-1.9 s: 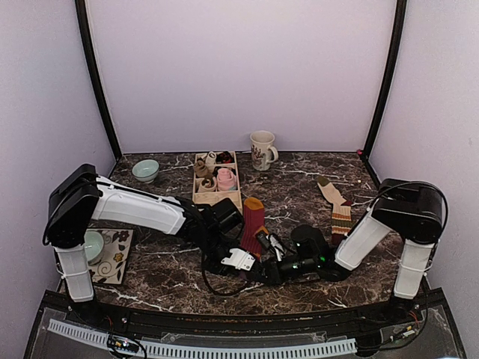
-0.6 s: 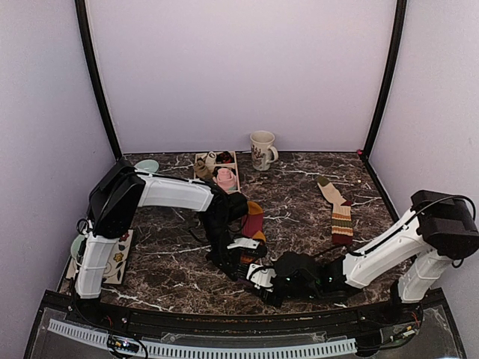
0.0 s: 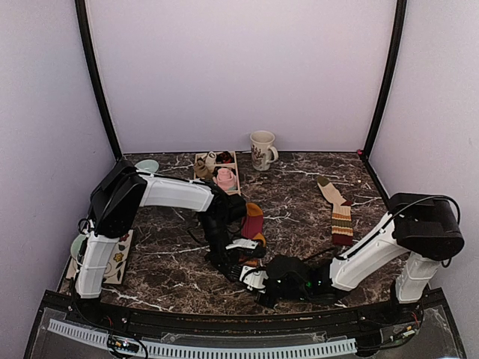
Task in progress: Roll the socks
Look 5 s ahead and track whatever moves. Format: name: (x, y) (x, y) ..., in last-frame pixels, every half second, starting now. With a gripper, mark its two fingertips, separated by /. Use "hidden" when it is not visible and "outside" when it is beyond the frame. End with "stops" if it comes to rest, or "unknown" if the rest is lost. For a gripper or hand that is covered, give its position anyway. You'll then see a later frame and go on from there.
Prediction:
robot's left gripper: (233, 281)/(233, 281) (227, 271)/(224, 278) (217, 260)/(213, 269) (220, 258)/(215, 269) (229, 269)/(224, 275) (232, 269)/(229, 274) (232, 268)/(228, 274) (235, 263)/(232, 269) stops
robot's right gripper: (241, 284)/(242, 281) (245, 282)/(245, 281) (241, 277)/(241, 277) (240, 278)/(240, 278) (239, 277)/(239, 277) (240, 276)/(240, 276) (240, 275)/(241, 275) (253, 276)/(259, 271) (267, 287)/(274, 275) (247, 281)/(250, 270) (242, 275)/(245, 266)

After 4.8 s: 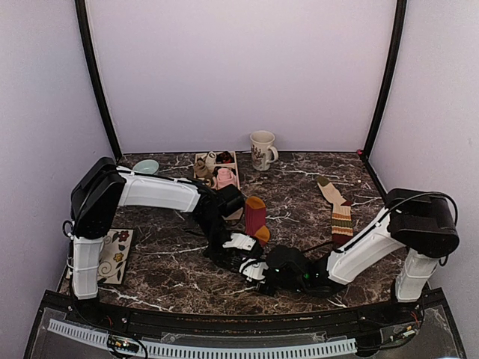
robot's left gripper: (237, 266)/(234, 272) (237, 266)/(233, 272) (237, 266)/(233, 272) (237, 266)/(233, 272) (237, 266)/(233, 272) (236, 267)/(232, 273) (236, 267)/(232, 273) (237, 266)/(232, 273) (235, 267)/(230, 274) (214, 247)/(206, 267) (221, 257)/(211, 278)
robot's right gripper: (242, 275)/(245, 266) (244, 283)/(247, 272) (239, 275)/(242, 265) (243, 277)/(247, 267) (257, 280)/(260, 269) (247, 277)/(249, 266) (241, 274)/(243, 264) (244, 272)/(245, 268) (243, 271)/(244, 267) (242, 270)/(243, 269) (240, 275)/(241, 275)

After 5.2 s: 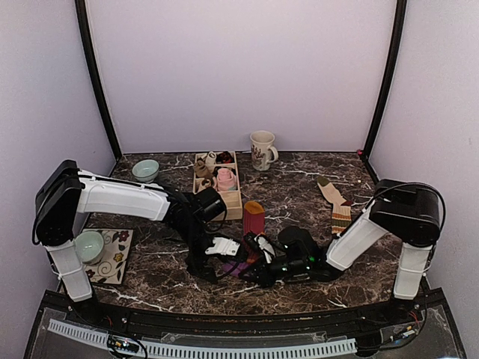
robot's left gripper: (226, 261)/(216, 282) (232, 263)/(225, 277) (232, 271)/(227, 279) (235, 264)/(228, 280) (233, 264)/(227, 278) (232, 269)/(227, 279) (234, 268)/(229, 279) (234, 266)/(229, 278) (234, 271)/(232, 276) (235, 275)/(234, 277) (238, 274)/(237, 275)
robot's right gripper: (241, 278)/(241, 278) (241, 279)/(241, 279) (242, 279)/(242, 279) (242, 279)/(242, 279) (242, 279)/(242, 279) (242, 279)/(242, 279) (242, 280)/(242, 280) (243, 280)/(243, 280) (243, 280)/(243, 280) (247, 281)/(257, 274) (276, 259)/(298, 249)

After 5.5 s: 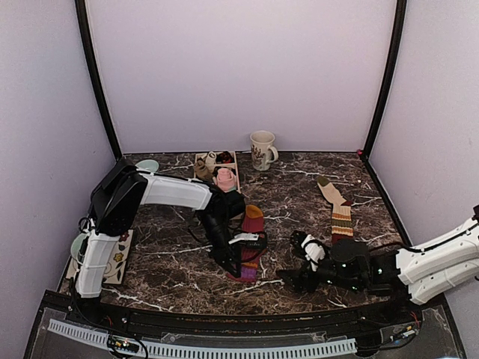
robot's left gripper: (239, 276)/(239, 277) (238, 279)/(238, 279) (238, 279)/(238, 280) (238, 278)/(238, 279) (232, 272)/(228, 280) (208, 256)/(205, 270) (214, 262)/(207, 280) (235, 263)/(228, 276) (238, 267)/(232, 277) (237, 273)/(236, 274) (240, 274)/(239, 275)
robot's right gripper: (277, 272)/(292, 252) (254, 286)/(259, 267) (242, 290)/(243, 275) (241, 288)/(242, 278) (241, 285)/(243, 278) (244, 281)/(245, 279) (243, 280)/(244, 279) (246, 279)/(246, 279) (246, 278)/(246, 278) (258, 279)/(261, 275) (266, 284)/(272, 273)

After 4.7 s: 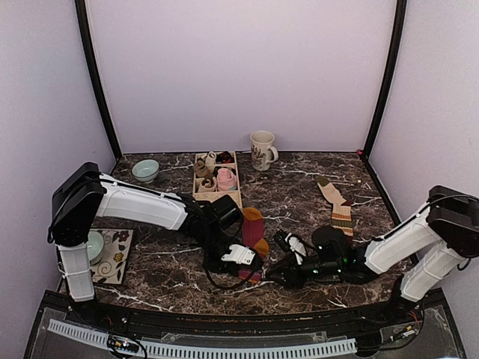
robot's left gripper: (238, 273)/(237, 275) (238, 275)/(238, 277) (234, 282)/(233, 283) (234, 282)/(233, 283) (235, 277)/(231, 283) (213, 251)/(209, 267) (215, 252)/(208, 270) (236, 265)/(230, 276) (240, 272)/(236, 279) (243, 276)/(242, 278) (242, 276)/(241, 277)
robot's right gripper: (266, 276)/(272, 269) (267, 294)/(273, 281) (247, 292)/(250, 276) (242, 292)/(244, 278) (243, 285)/(244, 284) (244, 284)/(244, 283) (248, 280)/(248, 280) (248, 280)/(249, 280) (249, 280)/(249, 280) (258, 283)/(271, 269) (282, 249)/(303, 235)

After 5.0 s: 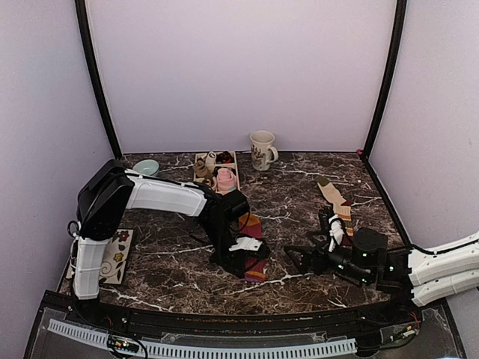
robot's left gripper: (242, 277)/(241, 278) (238, 281)/(237, 281) (235, 283)/(235, 284) (235, 283)/(235, 284) (235, 283)/(235, 284) (235, 283)/(235, 284) (235, 283)/(235, 284) (236, 282)/(234, 284) (222, 266)/(218, 277) (204, 263)/(201, 277) (232, 271)/(226, 282)
robot's right gripper: (285, 248)/(306, 234) (281, 260)/(304, 241) (289, 242)/(312, 226) (268, 276)/(277, 259) (240, 287)/(243, 272) (240, 290)/(242, 277) (244, 291)/(247, 279) (244, 288)/(246, 282) (244, 286)/(244, 284) (246, 285)/(246, 284) (244, 282)/(244, 281)

